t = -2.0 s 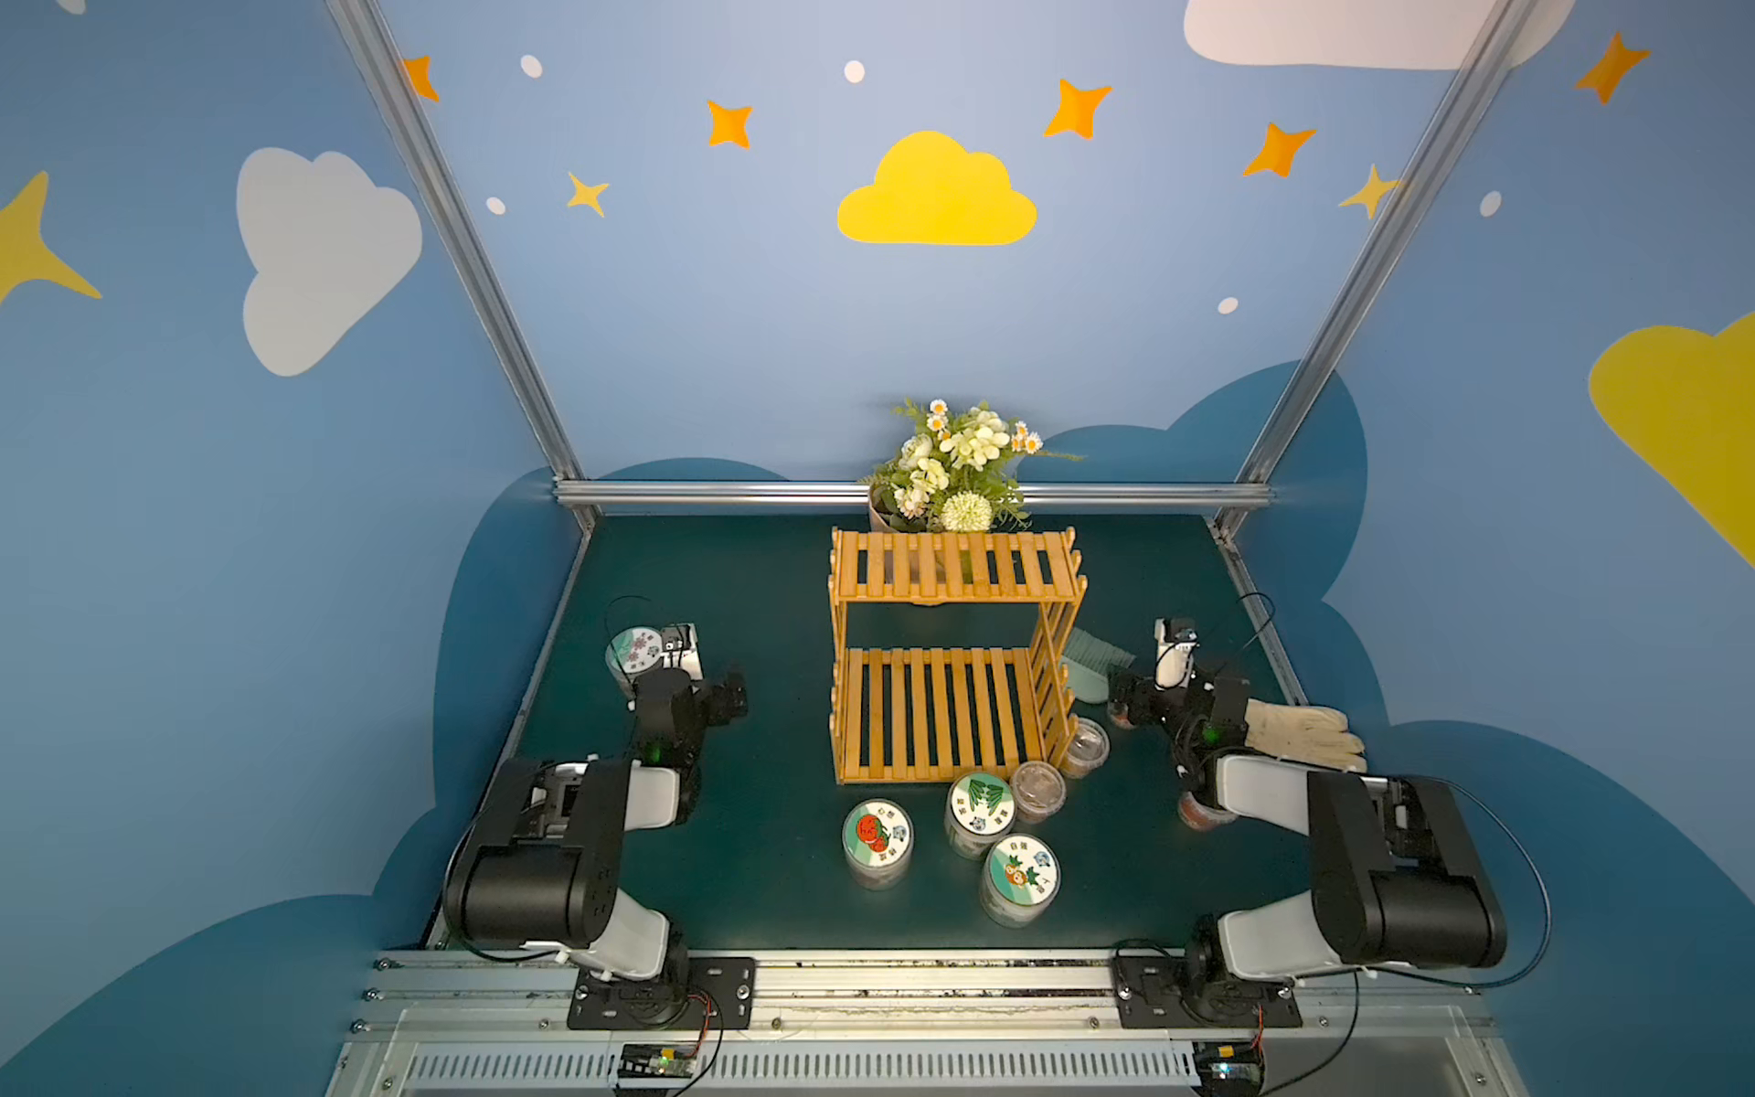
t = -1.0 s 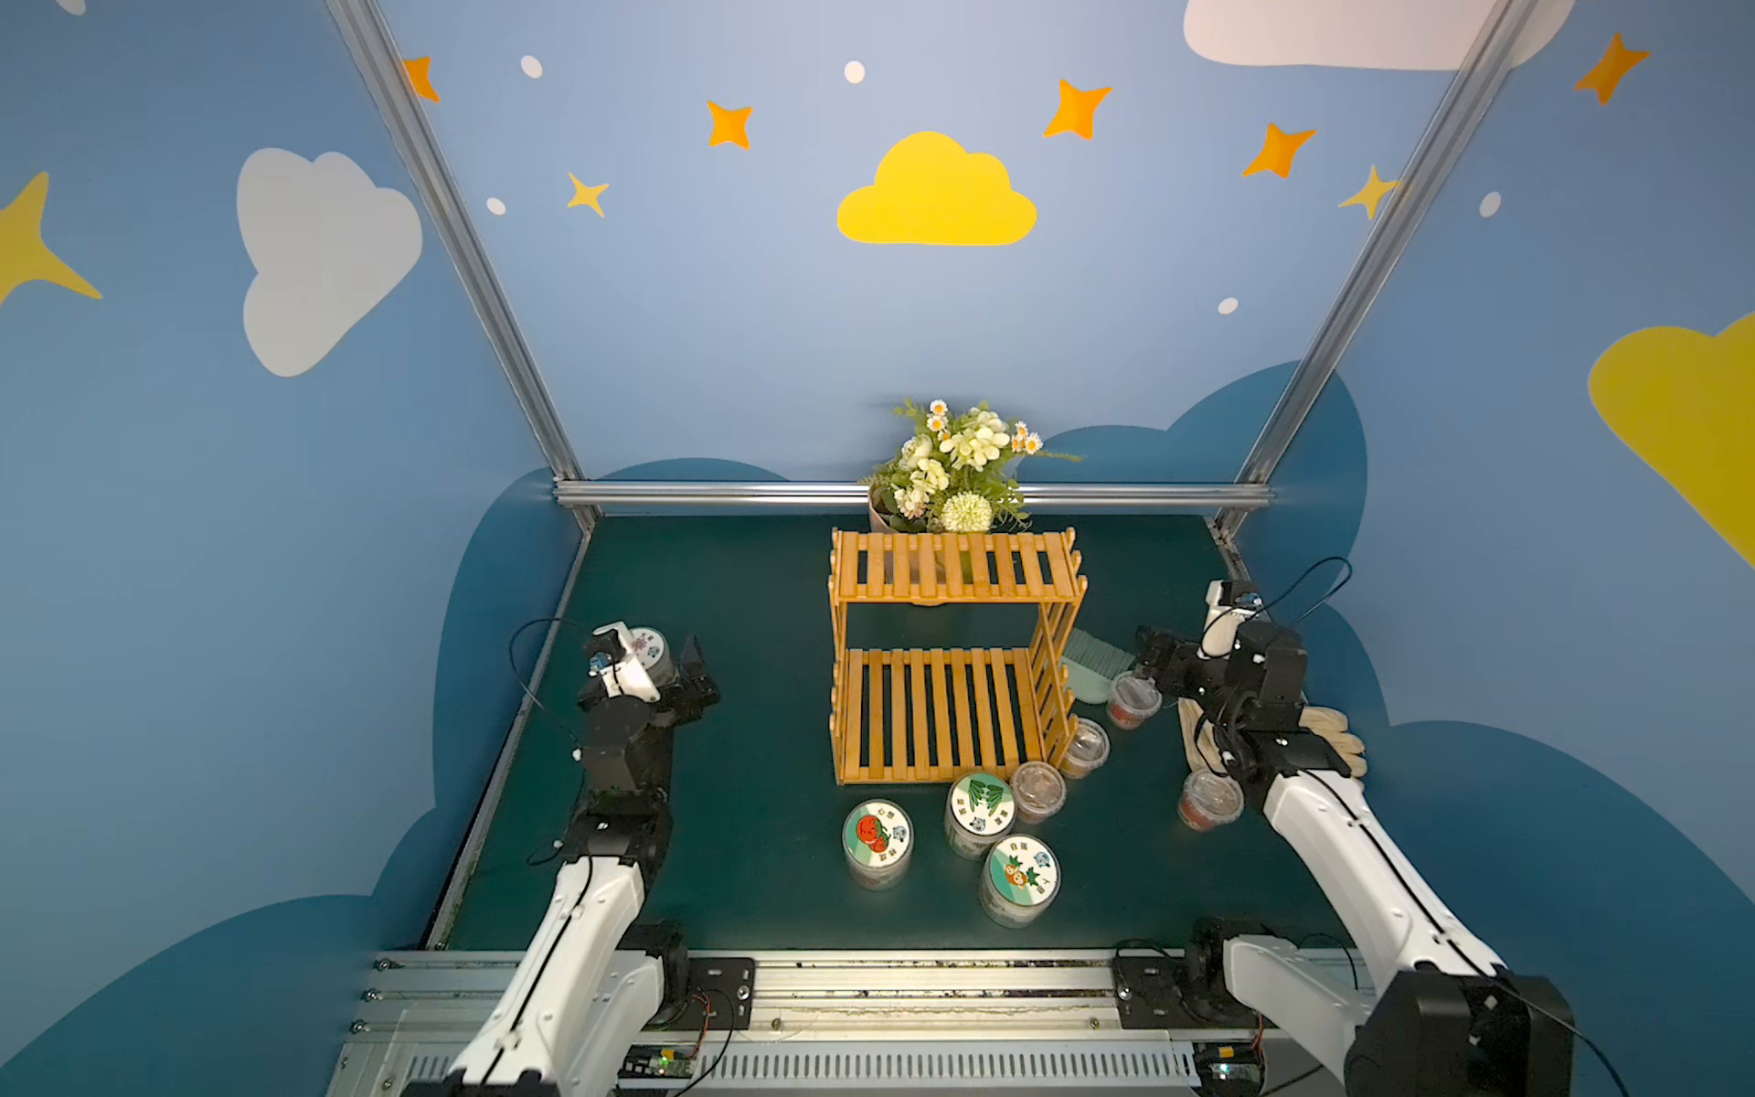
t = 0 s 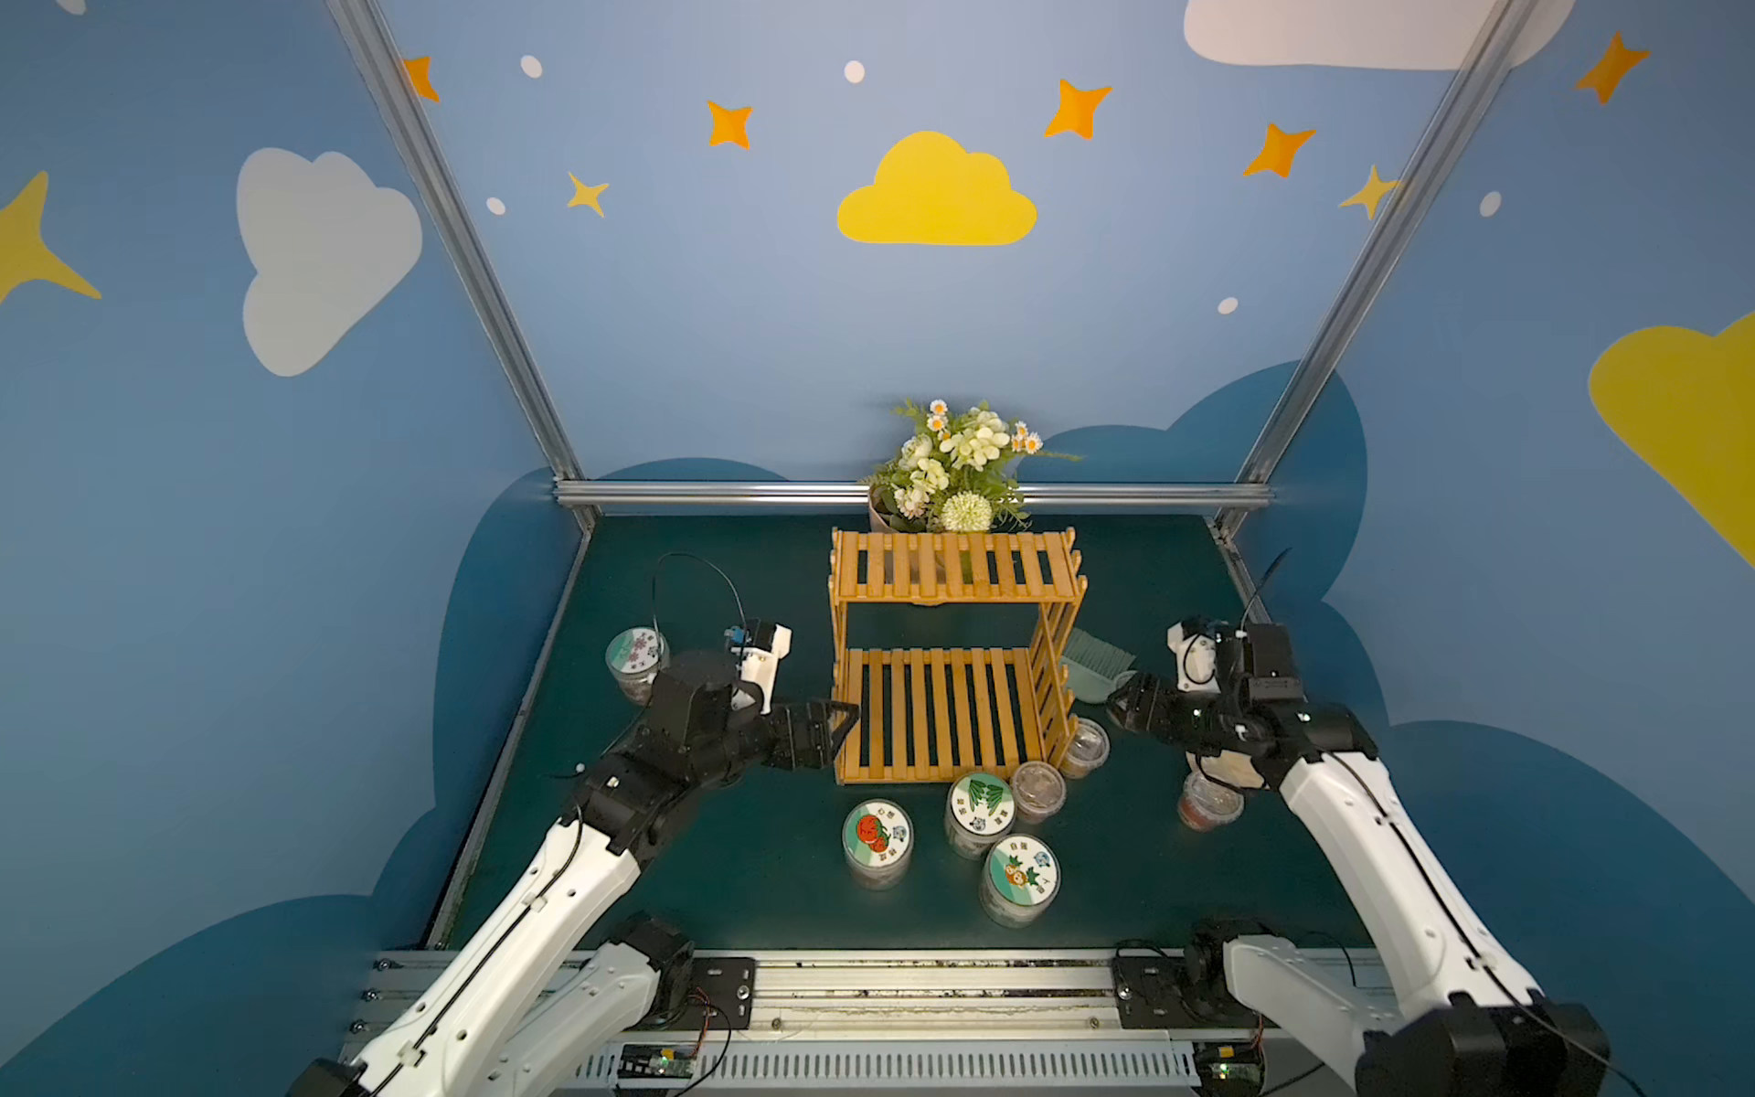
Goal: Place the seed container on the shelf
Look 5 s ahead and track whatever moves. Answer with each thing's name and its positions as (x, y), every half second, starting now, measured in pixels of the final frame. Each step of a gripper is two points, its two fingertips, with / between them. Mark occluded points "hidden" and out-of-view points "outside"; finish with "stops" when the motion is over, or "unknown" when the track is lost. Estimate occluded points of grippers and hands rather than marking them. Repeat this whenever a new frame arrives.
clear seed container with red contents: (1133, 699) (1133, 699) (1133, 699) (1133, 699) (1133, 699) (1130, 677) (1126, 640) (1122, 603) (1031, 586) (941, 569) (899, 560)
left gripper: (858, 710)/(836, 751) (993, 767)/(960, 812) (1089, 782)/(1058, 828) (1127, 778)/(1101, 828) (1130, 773)/(1105, 825) (1103, 744)/(1080, 797) (1057, 700)/(1038, 755) (1012, 655)/(995, 713) (938, 630)/(922, 687) (863, 605)/(849, 660) (838, 593)/(824, 648)
right gripper: (1108, 699)/(1138, 727) (1123, 691)/(1153, 720) (1122, 674)/(1154, 711) (1116, 670)/(1152, 708) (1112, 674)/(1152, 706) (1107, 658)/(1146, 692) (1102, 629)/(1137, 669) (1097, 601)/(1127, 647) (1007, 583)/(1036, 623) (916, 566)/(944, 599) (873, 555)/(899, 587)

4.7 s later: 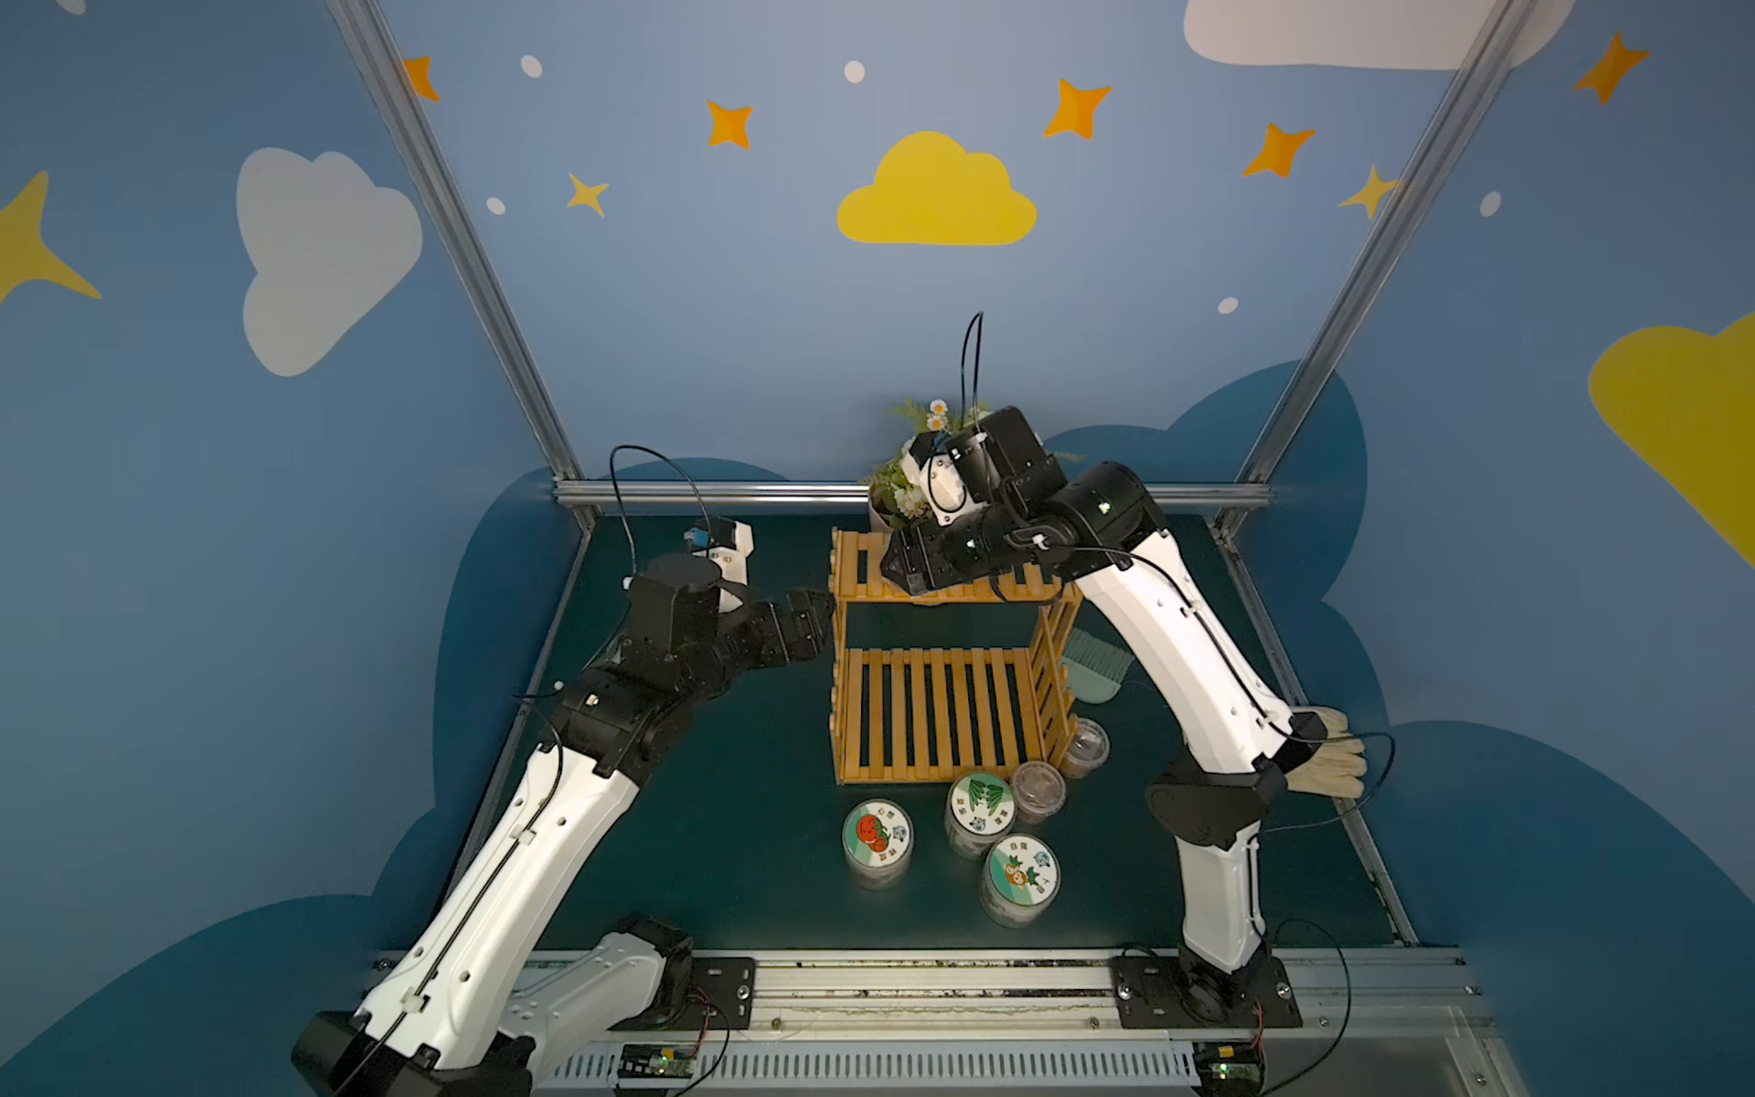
clear seed container with red contents: (905, 562) (895, 558) (885, 555) (886, 546) (886, 546) (888, 546) (893, 546) (894, 546) (886, 545) (874, 542) (867, 540)
right gripper: (880, 559)/(908, 590) (868, 552)/(893, 585) (855, 545)/(878, 580) (872, 554)/(913, 587) (862, 558)/(909, 587) (860, 555)/(908, 584) (864, 551)/(911, 580) (869, 550)/(917, 577) (857, 541)/(892, 575) (845, 523)/(859, 568) (840, 521)/(851, 567)

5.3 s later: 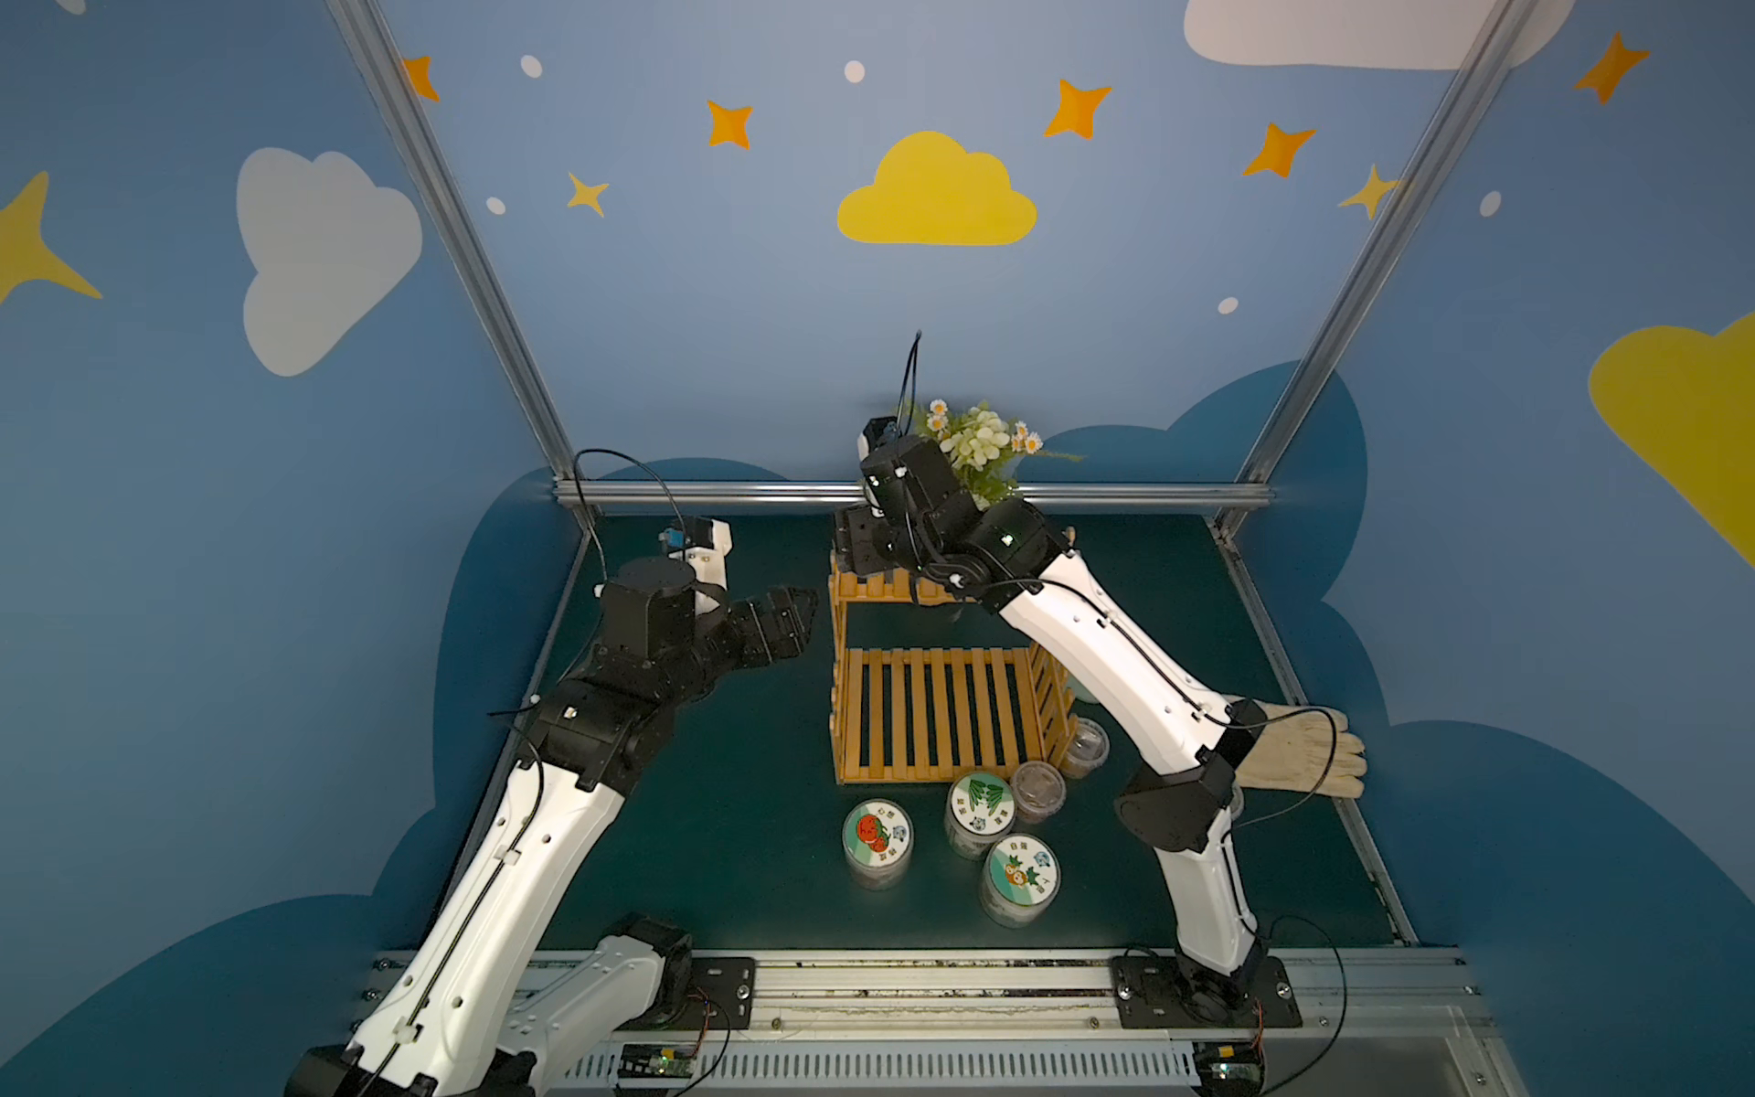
left gripper: (817, 592)/(806, 647) (817, 592)/(806, 647) (817, 592)/(806, 647) (817, 592)/(806, 647) (817, 592)/(806, 647) (817, 592)/(806, 647) (817, 592)/(806, 647) (822, 595)/(808, 650) (871, 675)/(840, 728) (947, 765)/(902, 817) (1067, 803)/(1028, 854)
right gripper: (836, 524)/(847, 570) (836, 521)/(847, 570) (833, 516)/(844, 565) (830, 516)/(839, 565) (826, 519)/(837, 570) (832, 525)/(853, 570) (836, 521)/(847, 570) (830, 519)/(840, 573) (952, 588)/(971, 644) (1085, 674)/(1113, 728) (1122, 732)/(1153, 772)

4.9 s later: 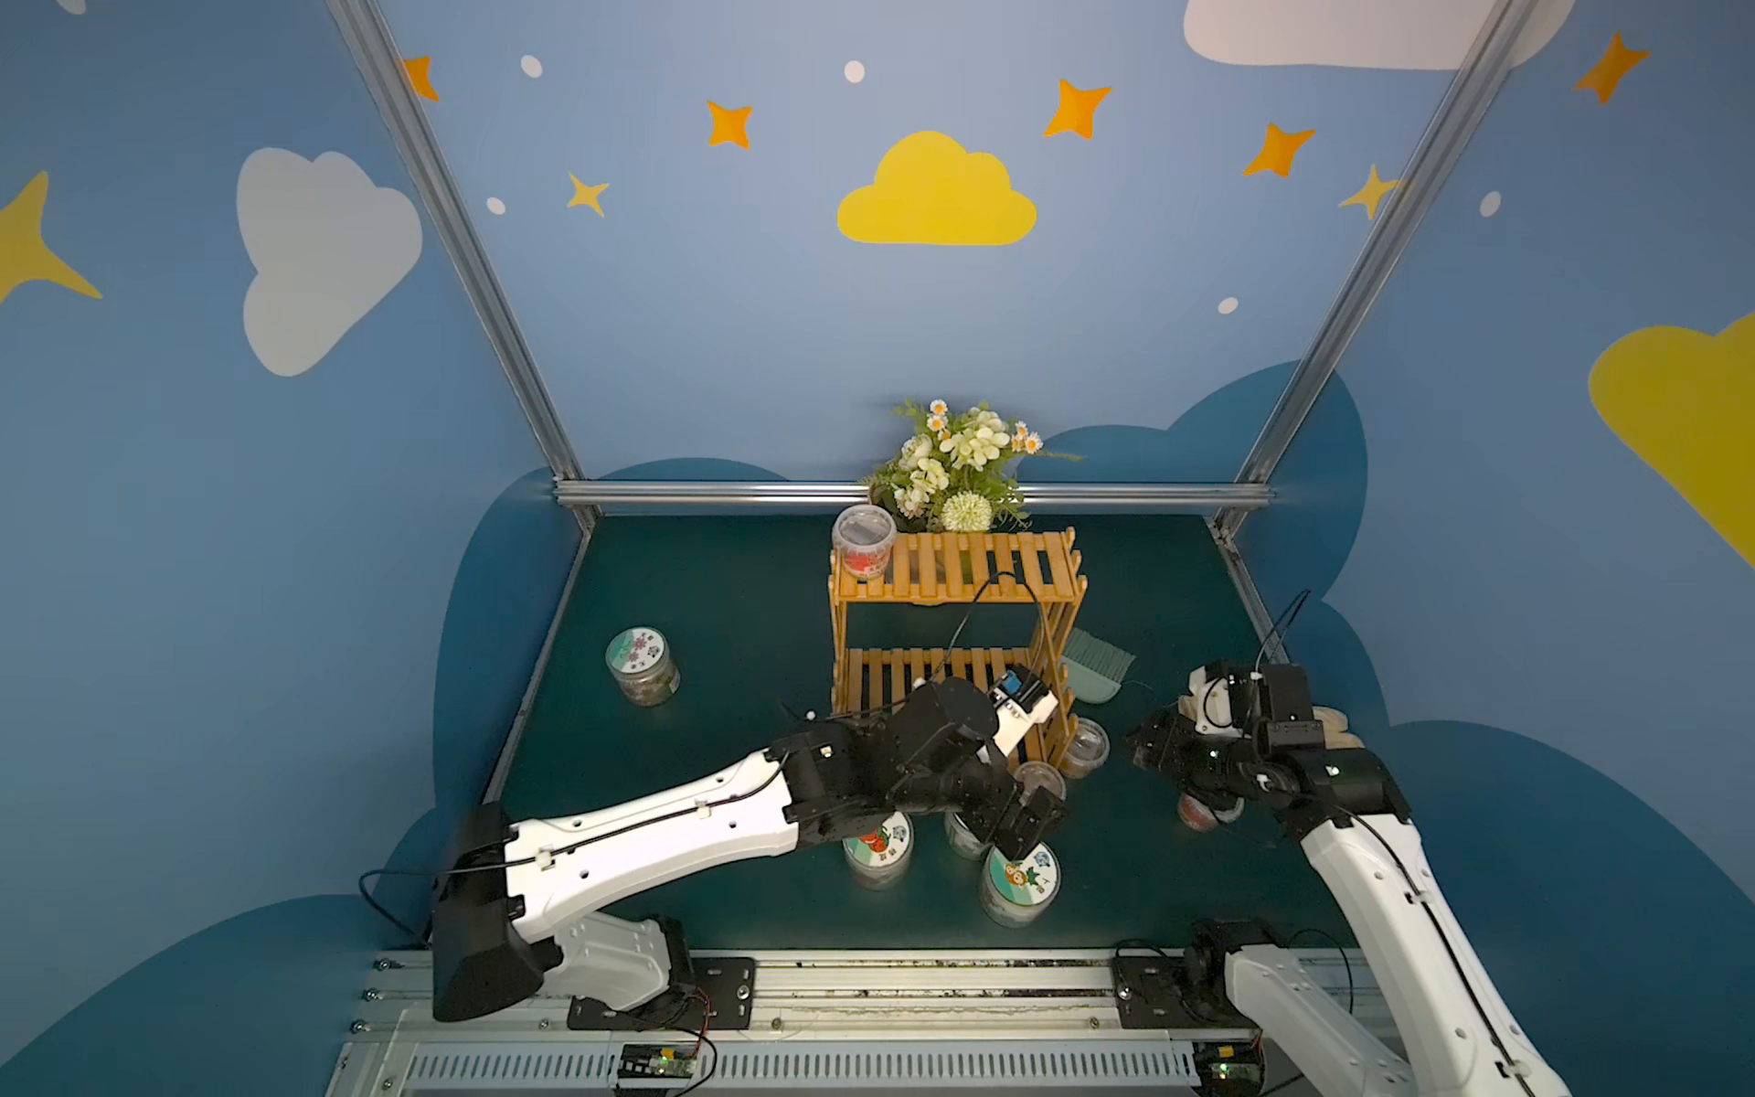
clear seed container with orange contents: (1083, 746) (1083, 746) (1083, 746) (1083, 746) (1092, 748) (1094, 749) (1095, 748) (1097, 746) (1102, 744) (1122, 746) (1142, 695)
left gripper: (1061, 806)/(1020, 858) (1089, 790)/(1059, 838) (1083, 761)/(1060, 810) (1085, 759)/(1061, 808) (1088, 757)/(1061, 807) (1091, 757)/(1063, 806) (1092, 757)/(1065, 806) (1094, 757)/(1066, 806) (1094, 756)/(1067, 806) (1094, 751)/(1069, 804) (1087, 741)/(1061, 792)
right gripper: (1127, 735)/(1157, 776) (1100, 721)/(1137, 758) (1077, 703)/(1115, 745) (1070, 704)/(1111, 748) (1072, 707)/(1117, 747) (1072, 708)/(1117, 746) (1072, 710)/(1117, 748) (1072, 713)/(1119, 751) (1075, 713)/(1121, 752) (1097, 716)/(1138, 757) (1118, 683)/(1147, 724)

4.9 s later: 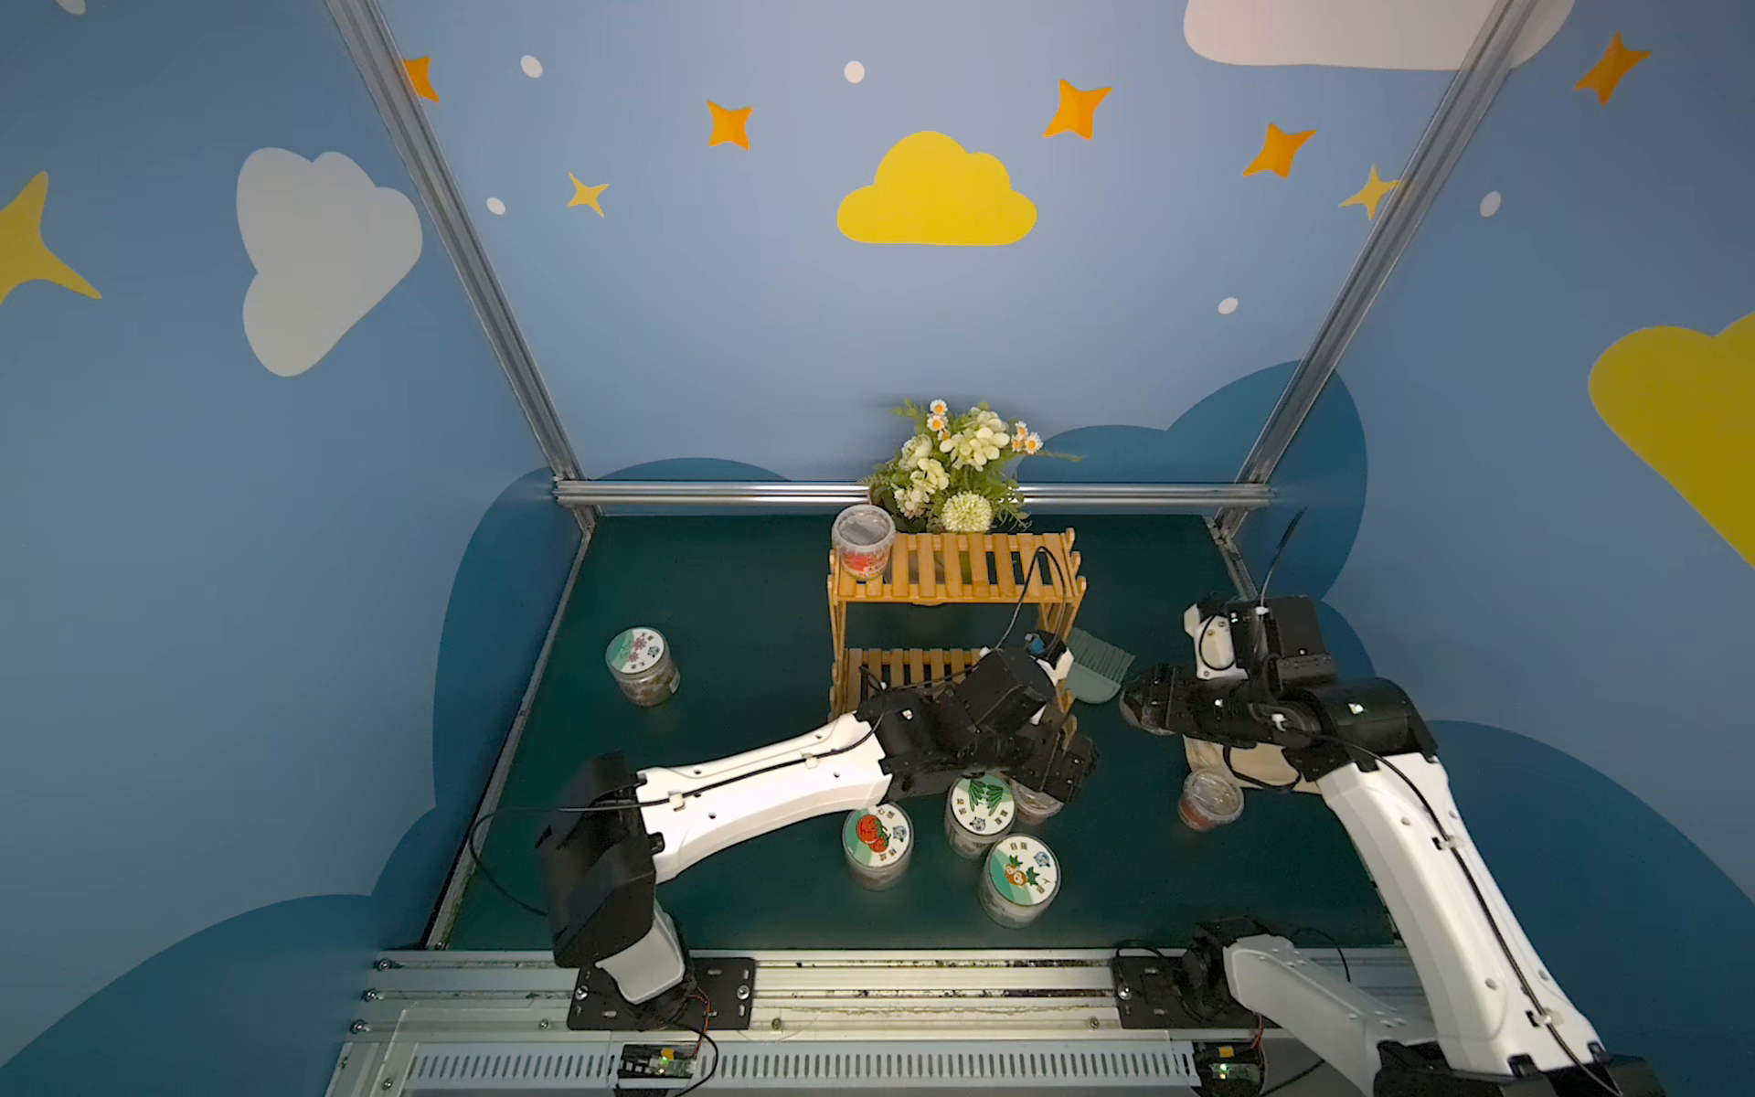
clear seed container with orange contents: (1146, 705) (1124, 658) (1075, 612) (1037, 582) (1006, 557) stops
left gripper: (1094, 746)/(1069, 795) (1060, 722)/(1026, 777) (982, 680)/(946, 743) (961, 666)/(930, 729) (948, 652)/(921, 715) (953, 647)/(925, 709) (960, 653)/(928, 714) (981, 672)/(932, 733) (989, 674)/(942, 736) (997, 677)/(953, 739) (970, 664)/(932, 731)
right gripper: (1122, 691)/(1149, 732) (1103, 650)/(1140, 691) (1050, 609)/(1091, 644) (1011, 579)/(1044, 613) (978, 553)/(1006, 585) (969, 544)/(996, 574) (973, 542)/(1005, 575) (1001, 555)/(1048, 595) (990, 558)/(1039, 596) (978, 561)/(1029, 597) (969, 554)/(1019, 590)

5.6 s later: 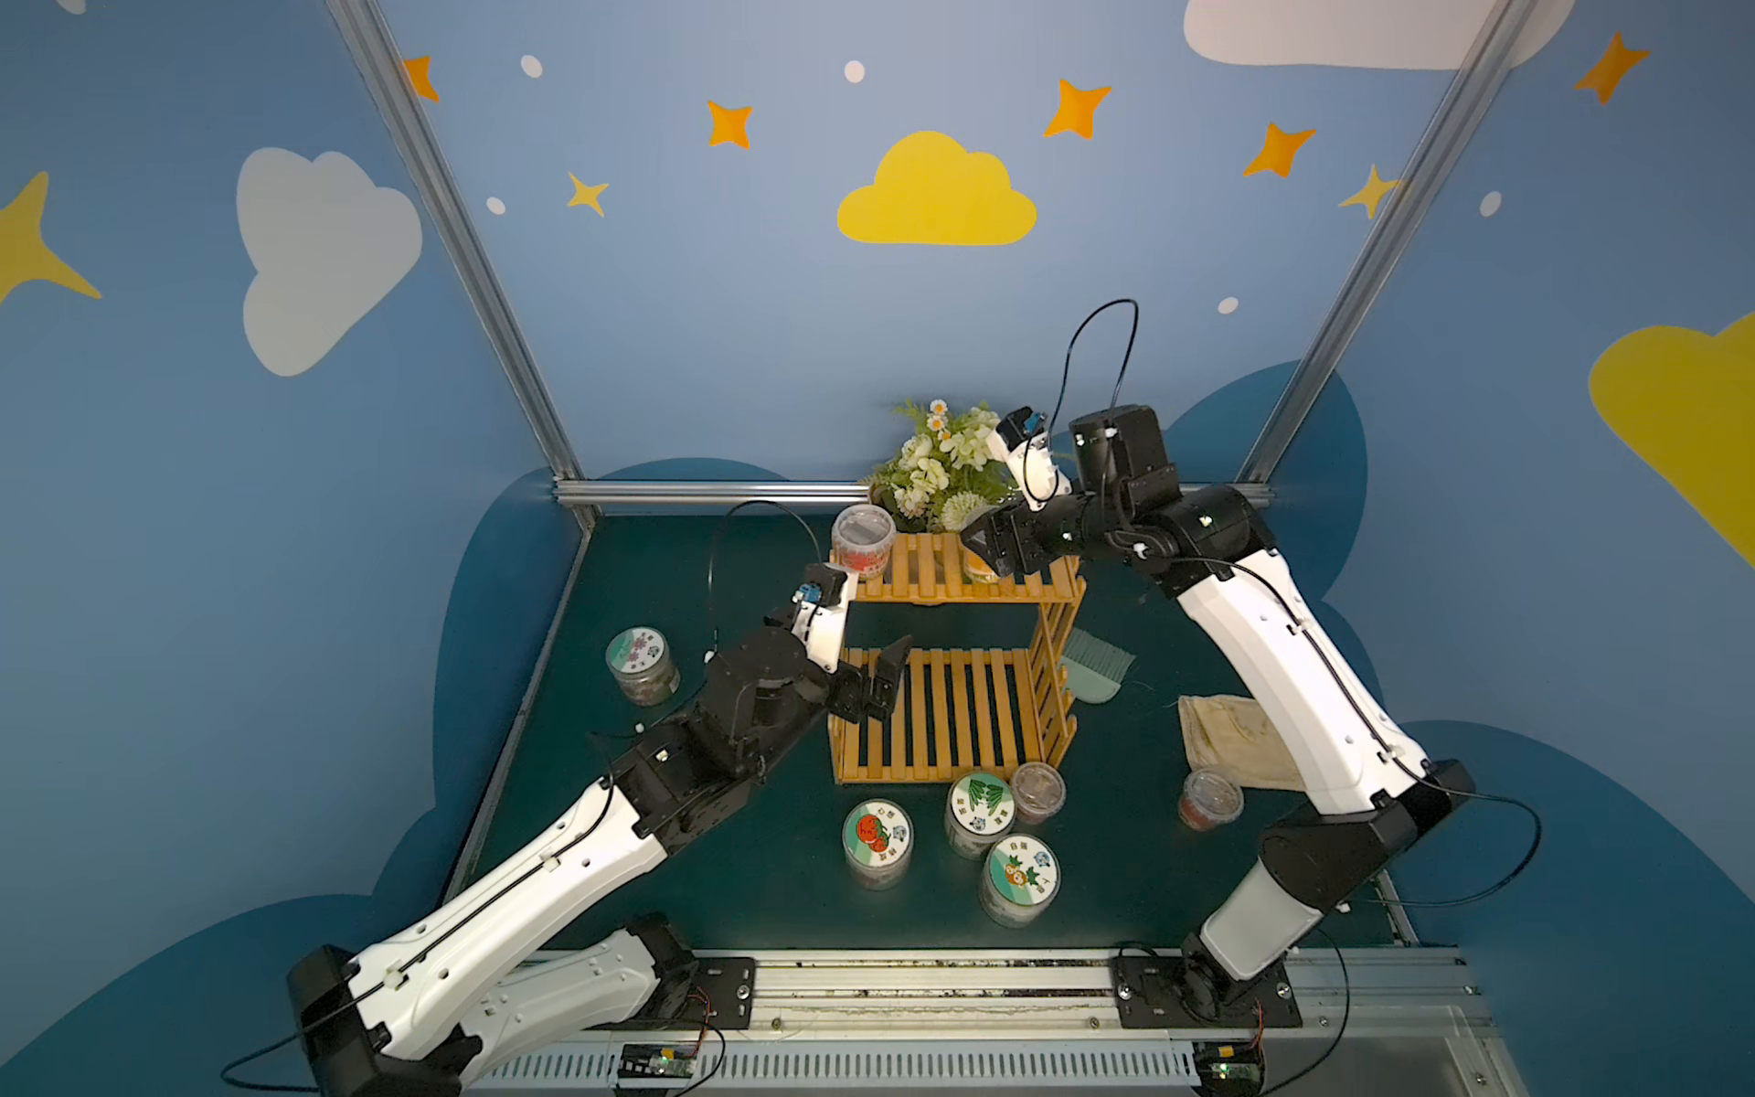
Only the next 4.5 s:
clear seed container with orange contents: (990, 548) (960, 544) (937, 541) stops
left gripper: (910, 639)/(886, 713) (893, 647)/(871, 717) (872, 646)/(856, 710) (870, 645)/(853, 711) (872, 649)/(853, 712) (872, 645)/(853, 706) (868, 642)/(846, 702) (860, 642)/(838, 702) (863, 644)/(839, 704) (879, 652)/(847, 710)
right gripper: (960, 538)/(1006, 576) (931, 533)/(965, 573) (904, 530)/(935, 571) (897, 532)/(927, 573) (901, 533)/(932, 574) (914, 543)/(953, 580) (919, 551)/(962, 587) (919, 551)/(962, 587) (921, 549)/(965, 585) (934, 556)/(980, 594)

